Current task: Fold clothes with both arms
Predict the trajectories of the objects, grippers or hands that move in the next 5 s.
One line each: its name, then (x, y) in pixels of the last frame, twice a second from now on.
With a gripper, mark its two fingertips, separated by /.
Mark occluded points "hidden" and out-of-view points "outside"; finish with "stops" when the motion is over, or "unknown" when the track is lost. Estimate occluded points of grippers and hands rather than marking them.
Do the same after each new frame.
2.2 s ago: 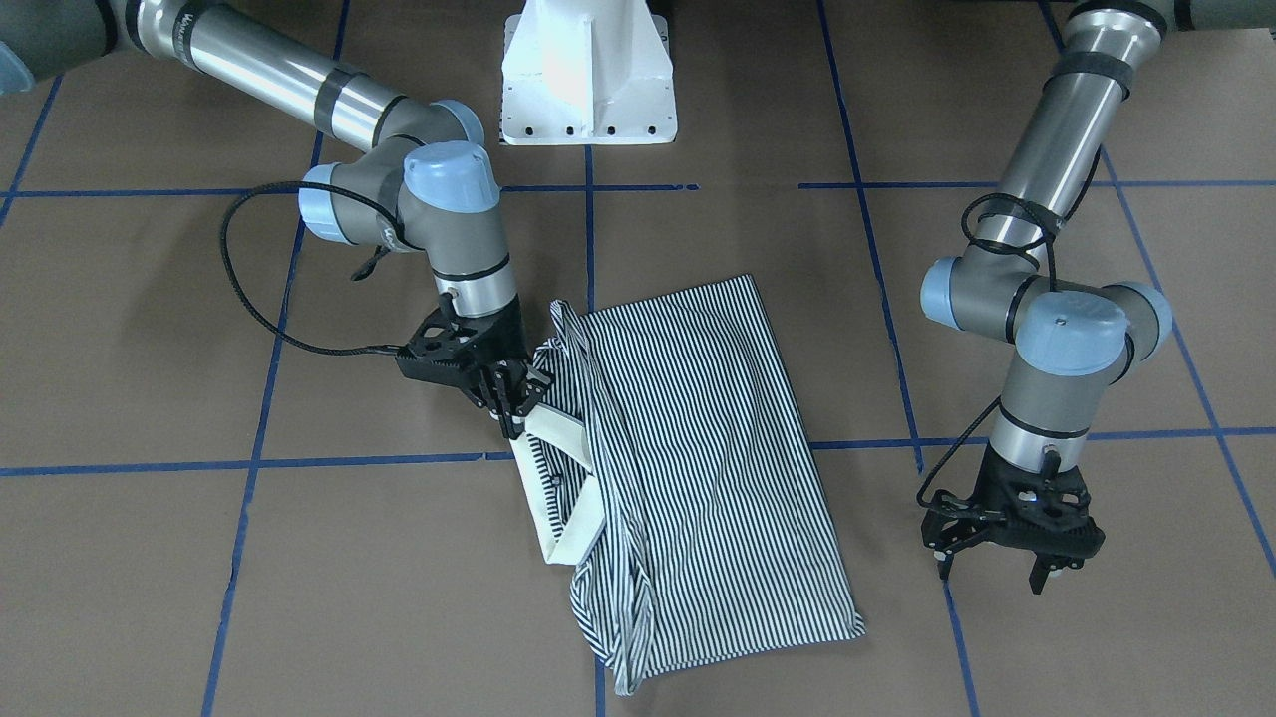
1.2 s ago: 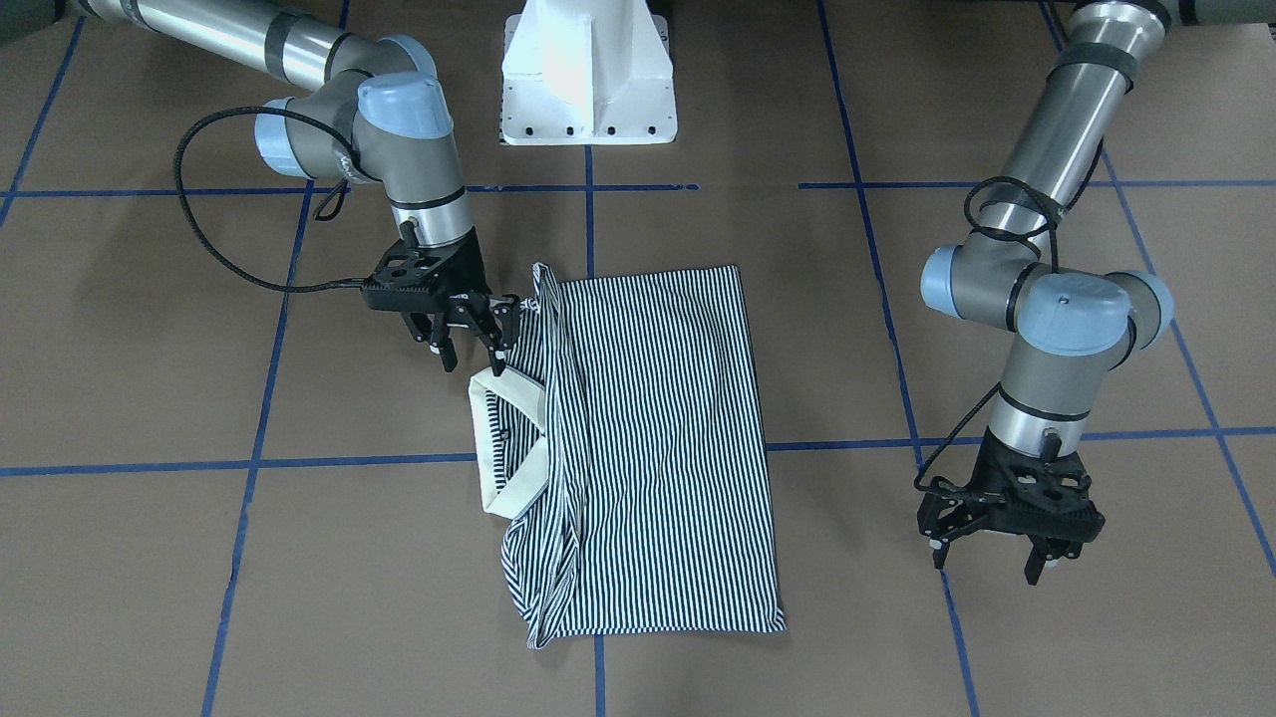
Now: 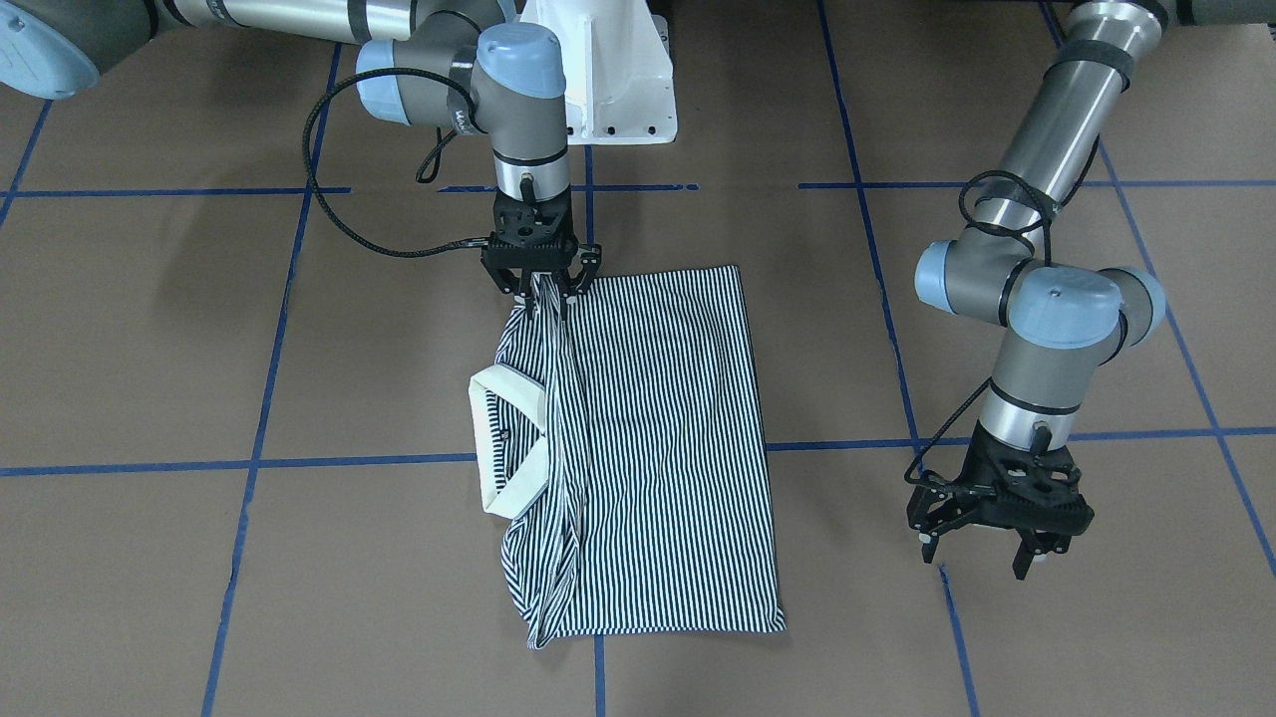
robot's right gripper: (561, 314)/(536, 314) (546, 314)/(545, 314) (516, 312)/(515, 312) (498, 307)/(495, 307) (546, 297)/(514, 298) (563, 298)/(535, 301) (548, 303)/(524, 305) (539, 303)/(536, 303) (537, 302)/(537, 302) (491, 300)/(491, 300) (479, 296)/(474, 296)

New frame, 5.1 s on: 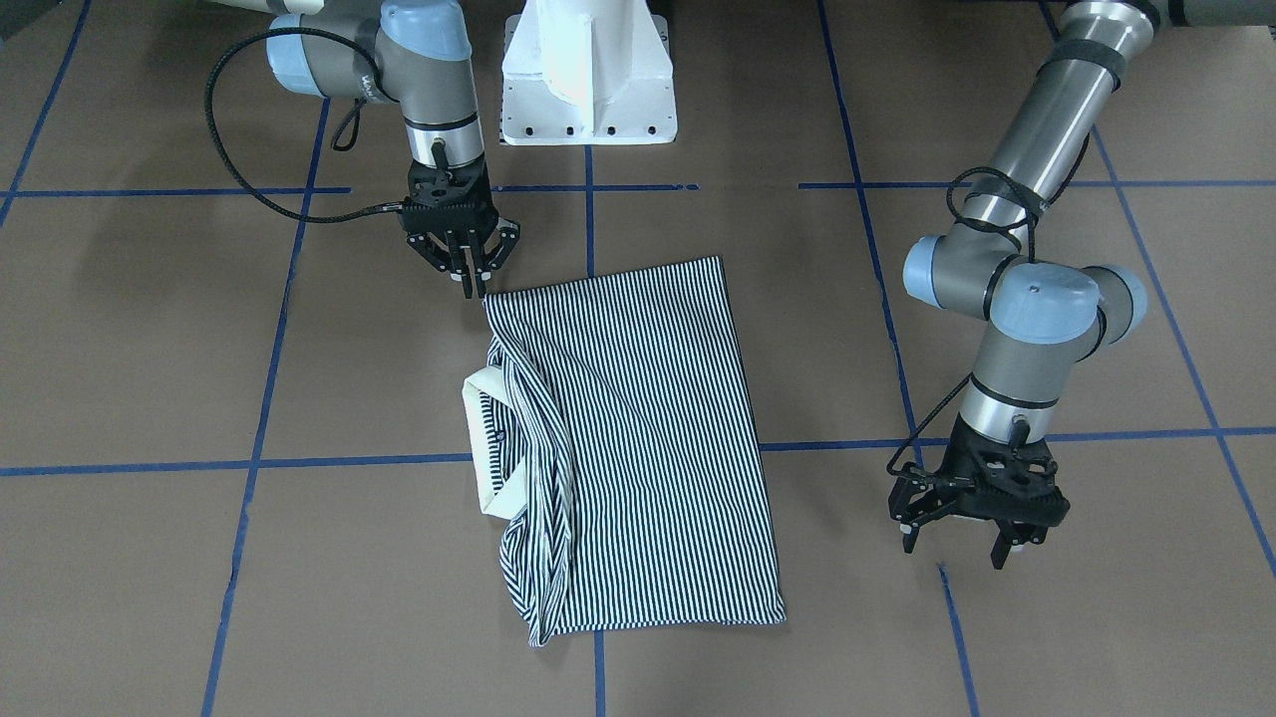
robot's left gripper: (992, 564)/(910, 548) (965, 548)/(885, 530) (862, 426)/(794, 409) (767, 303)/(710, 293) (723, 274)/(695, 275) (720, 274)/(699, 276) (722, 272)/(699, 274) (706, 270)/(703, 270) stops
robot's right gripper: (483, 294)/(473, 295) (516, 262)/(455, 270) (508, 244)/(442, 259) (505, 245)/(440, 259) (504, 247)/(439, 261) (504, 247)/(439, 260) (503, 247)/(439, 260) (502, 248)/(437, 261) (516, 256)/(454, 261) (535, 275)/(483, 264) (539, 303)/(489, 286)

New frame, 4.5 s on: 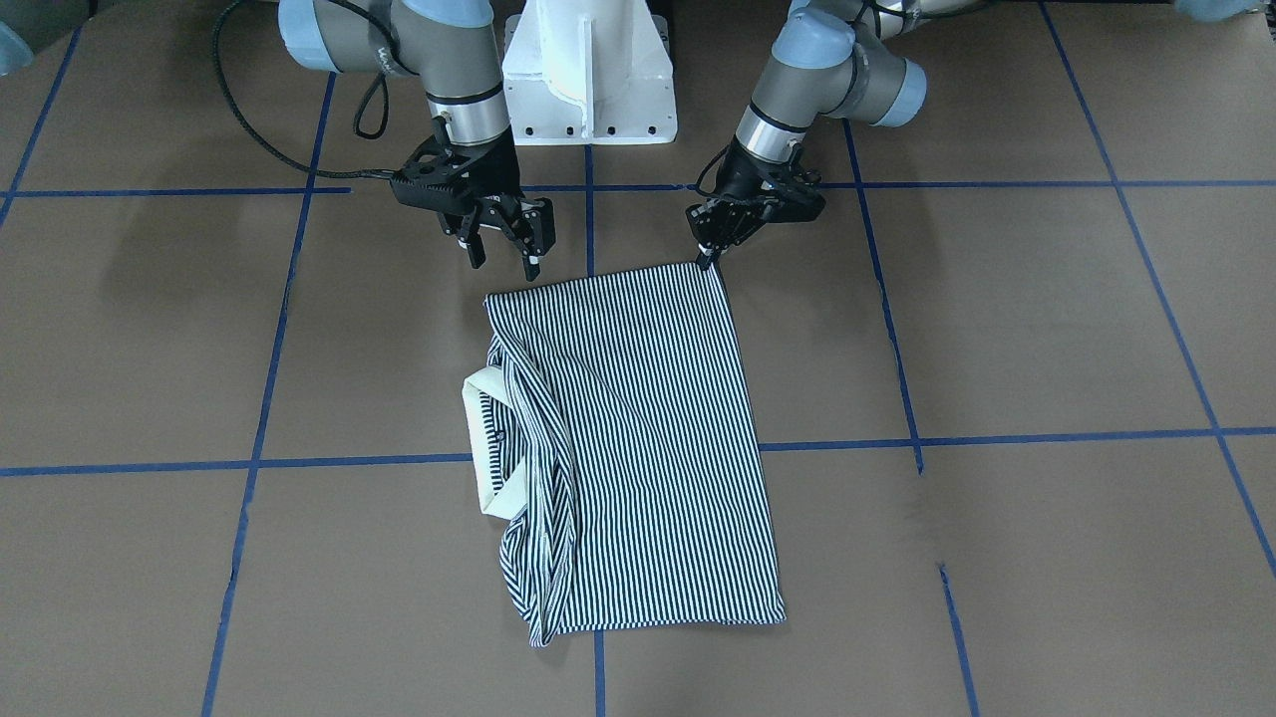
striped shirt with white collar: (628, 454) (628, 453) (628, 453) (628, 452) (628, 452) (628, 449) (618, 398) (605, 335) (592, 277) (592, 320) (592, 326)
robot's left gripper: (703, 268)/(703, 268) (703, 268)/(702, 268) (702, 267)/(701, 267) (698, 263)/(697, 263) (698, 263)/(697, 263) (698, 262)/(697, 262) (693, 228)/(692, 228) (707, 108)/(706, 108) (686, 132)/(685, 132) (687, 219)/(685, 219) (701, 278)/(699, 278)
robot's right gripper: (534, 276)/(482, 265) (540, 304)/(490, 287) (541, 315)/(493, 297) (544, 316)/(496, 298) (546, 320)/(513, 307) (530, 312)/(527, 311) (523, 280)/(520, 278) (499, 155)/(495, 154) (503, 175)/(500, 173) (509, 273)/(505, 272) (524, 334)/(521, 333)

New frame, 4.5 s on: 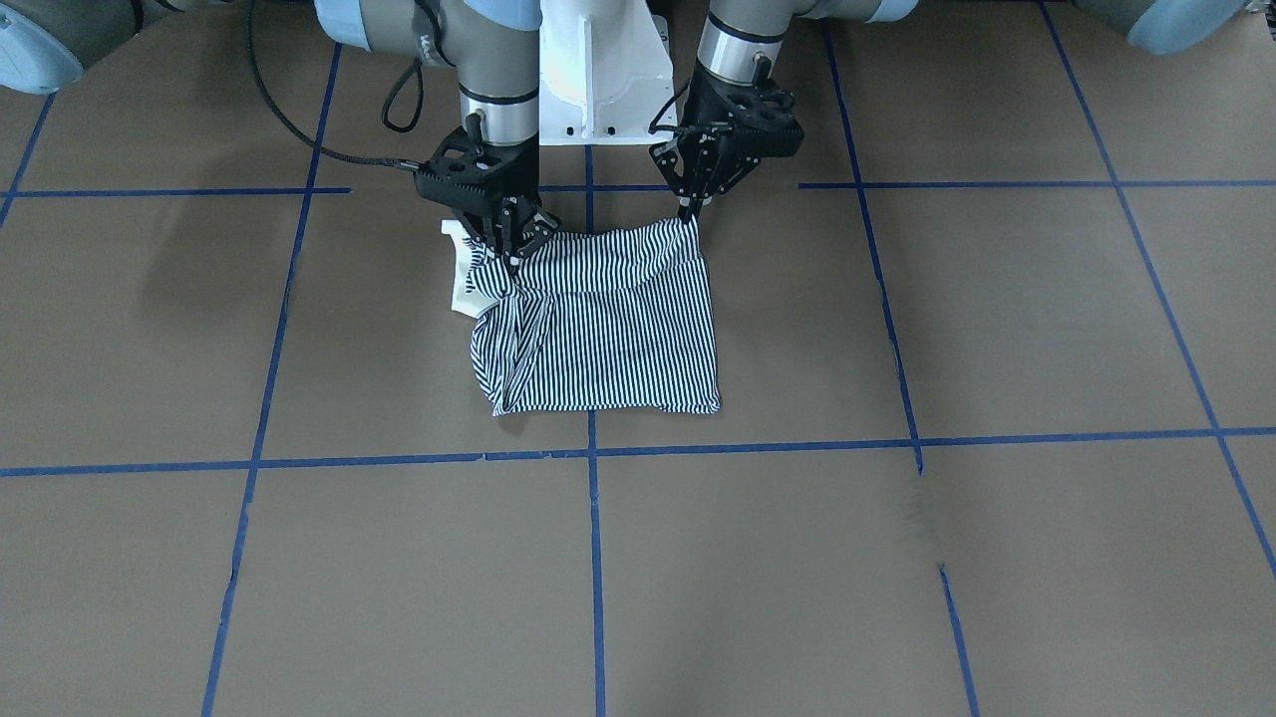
robot's left gripper: (688, 223)/(686, 223) (701, 281)/(700, 281) (714, 332)/(712, 332) (716, 355)/(715, 355) (730, 359)/(709, 360) (795, 365)/(727, 360) (805, 364)/(733, 357) (805, 364)/(733, 356) (803, 364)/(732, 356) (802, 364)/(731, 357) (765, 353)/(697, 350)
robot's right gripper: (510, 277)/(506, 276) (525, 337)/(521, 336) (521, 355)/(517, 353) (524, 362)/(520, 361) (540, 365)/(515, 357) (590, 343)/(523, 328) (601, 319)/(533, 314) (595, 327)/(528, 323) (589, 388)/(520, 378) (523, 476)/(447, 460) (488, 507)/(407, 497)

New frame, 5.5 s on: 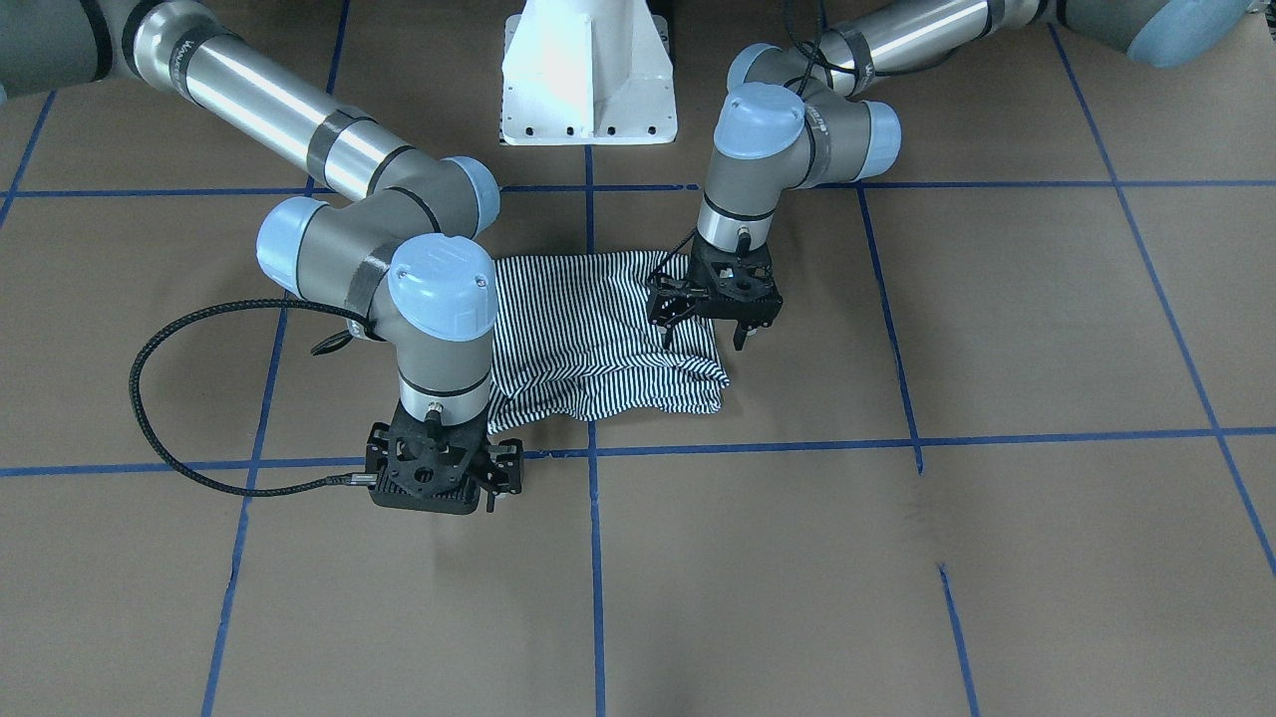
striped shirt with white collar: (590, 339) (590, 339) (590, 339) (590, 339) (590, 339) (586, 343) (578, 350) (571, 358) stops
robot's left gripper: (732, 347)/(666, 345) (727, 364)/(661, 364) (759, 414)/(691, 418) (807, 460)/(732, 455) (822, 470)/(746, 459) (822, 469)/(746, 459) (821, 469)/(746, 459) (821, 459)/(745, 449) (855, 388)/(776, 371) (1034, 323)/(942, 299) outside/(1246, 262)
robot's right gripper: (490, 503)/(409, 495) (490, 502)/(409, 494) (490, 500)/(409, 492) (522, 461)/(444, 455) (542, 426)/(495, 421) (514, 425)/(505, 424) (481, 443)/(480, 443) (483, 459)/(444, 453) (378, 472)/(291, 472) (67, 418)/outside outside

